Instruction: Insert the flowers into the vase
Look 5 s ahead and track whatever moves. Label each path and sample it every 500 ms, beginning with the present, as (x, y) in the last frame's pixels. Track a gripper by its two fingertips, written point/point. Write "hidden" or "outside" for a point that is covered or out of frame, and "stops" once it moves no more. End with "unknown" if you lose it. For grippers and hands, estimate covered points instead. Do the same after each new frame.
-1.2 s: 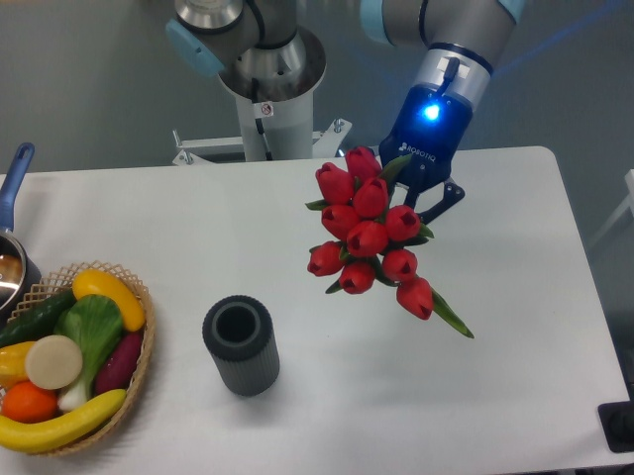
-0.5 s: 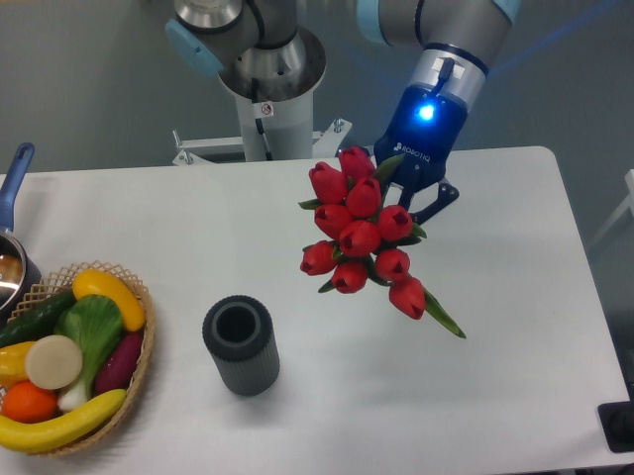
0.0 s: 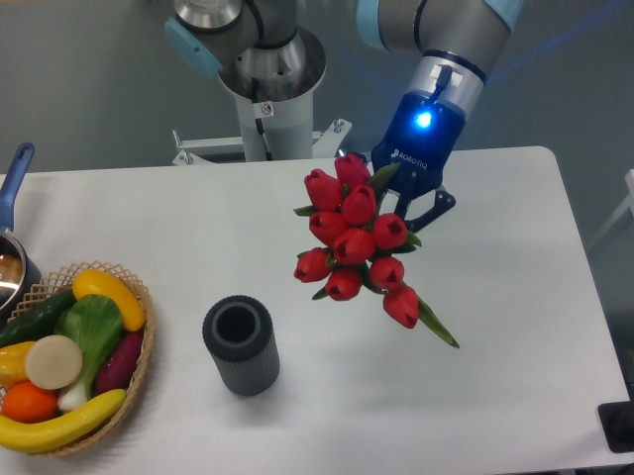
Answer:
red tulip bouquet: (358, 238) (313, 229) (233, 198) (218, 208) (203, 218) (210, 234) (223, 253) (239, 280) (243, 289) (242, 293) (245, 295)
gripper: (377, 257)/(355, 247) (345, 261)/(324, 249) (264, 256)/(247, 240) (223, 259)/(209, 240) (213, 274)/(200, 254) (219, 284)/(206, 264) (224, 301)/(211, 280) (238, 320)/(226, 300) (243, 326)/(231, 307) (244, 333)/(230, 313) (245, 335)/(230, 312)

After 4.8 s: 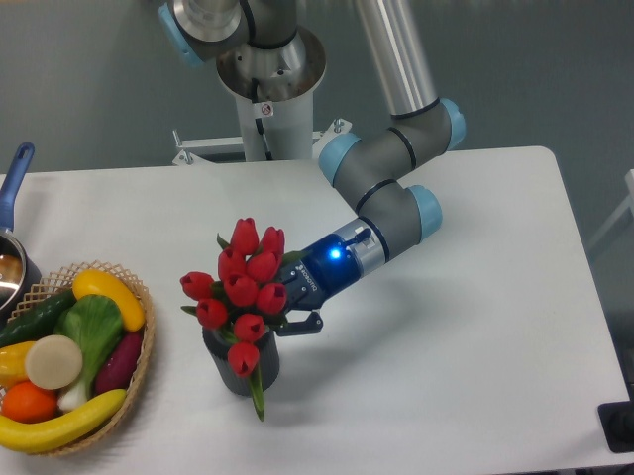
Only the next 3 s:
red tulip bouquet: (243, 294) (248, 297) (251, 292) (251, 288) (245, 297) (238, 311) (235, 317)
gripper: (244, 334)/(230, 314) (253, 341)/(231, 309) (269, 343)/(232, 290) (275, 334)/(237, 285) (315, 326)/(272, 282) (415, 295)/(364, 266) (487, 225)/(425, 209)

